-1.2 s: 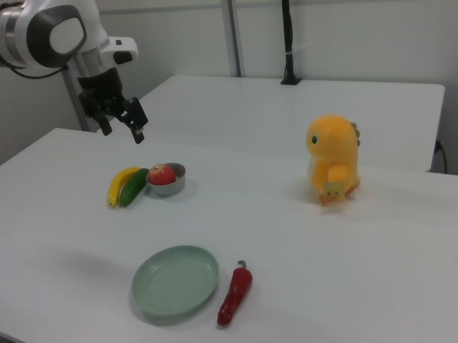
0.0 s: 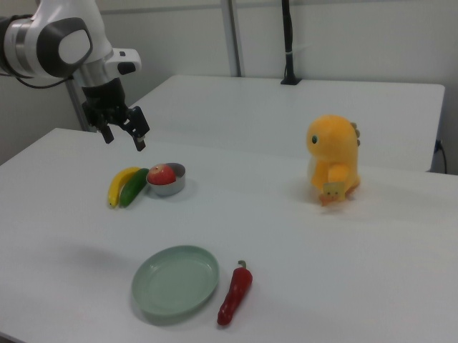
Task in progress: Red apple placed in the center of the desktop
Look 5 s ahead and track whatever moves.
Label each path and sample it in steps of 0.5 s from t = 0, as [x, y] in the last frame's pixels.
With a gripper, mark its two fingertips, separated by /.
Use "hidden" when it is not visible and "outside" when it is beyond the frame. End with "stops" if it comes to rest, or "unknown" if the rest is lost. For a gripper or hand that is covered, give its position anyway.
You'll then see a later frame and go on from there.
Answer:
red apple: [162, 177] [162, 177] [162, 177] [162, 177] [162, 177] [162, 177] [162, 177] [164, 175] [164, 158] [163, 143] [154, 171]
gripper: [142, 149]/[113, 142] [148, 140]/[120, 133] [156, 144]/[131, 136] [159, 151]/[135, 143] [163, 157]/[139, 150] [169, 170]/[145, 165] [171, 174]/[148, 171] [170, 172]/[153, 171] [171, 165]/[154, 164] [168, 138]/[152, 137] [157, 147]/[141, 146]

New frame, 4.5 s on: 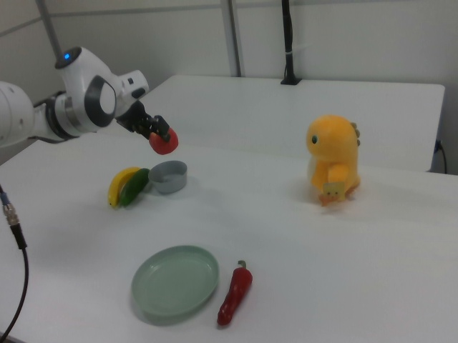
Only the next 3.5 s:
red apple: [164, 141] [154, 168] [145, 196] [146, 214] [150, 223] stops
gripper: [168, 140]/[152, 138] [158, 145]/[142, 144] [148, 185]/[131, 185] [150, 215]/[132, 215] [155, 218]/[137, 215] [157, 217]/[132, 213] [148, 182]/[124, 175] [131, 143]/[106, 134]

